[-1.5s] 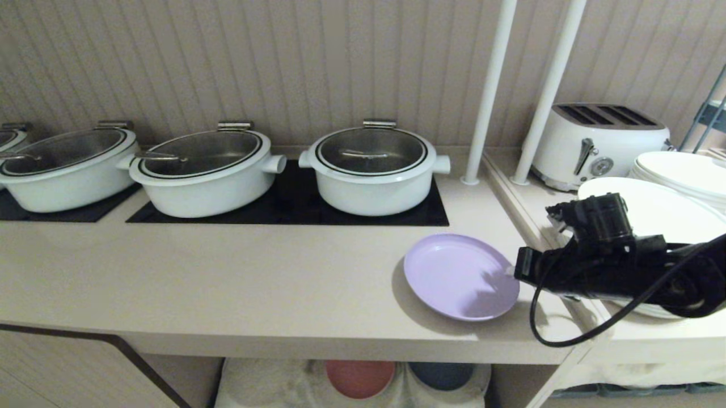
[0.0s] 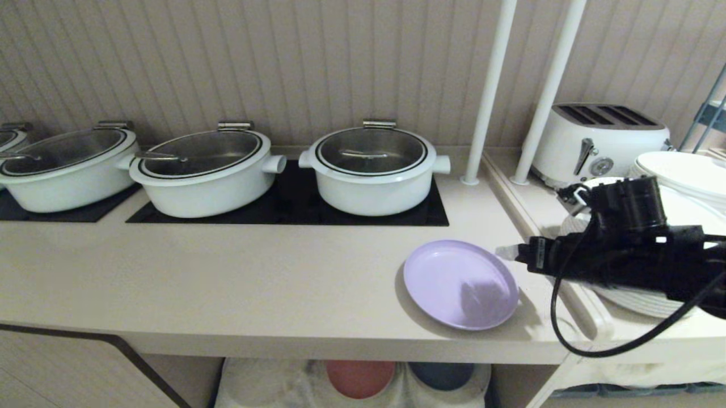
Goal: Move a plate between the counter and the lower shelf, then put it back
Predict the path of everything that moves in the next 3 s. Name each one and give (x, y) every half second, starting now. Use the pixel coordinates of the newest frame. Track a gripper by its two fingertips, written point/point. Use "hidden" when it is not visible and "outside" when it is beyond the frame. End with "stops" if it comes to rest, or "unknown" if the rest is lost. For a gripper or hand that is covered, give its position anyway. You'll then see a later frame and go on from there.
robot's right gripper: (498, 256)/(539, 264) (527, 243)/(559, 239) (603, 218)/(606, 217) (701, 300)/(704, 299) outside outside outside

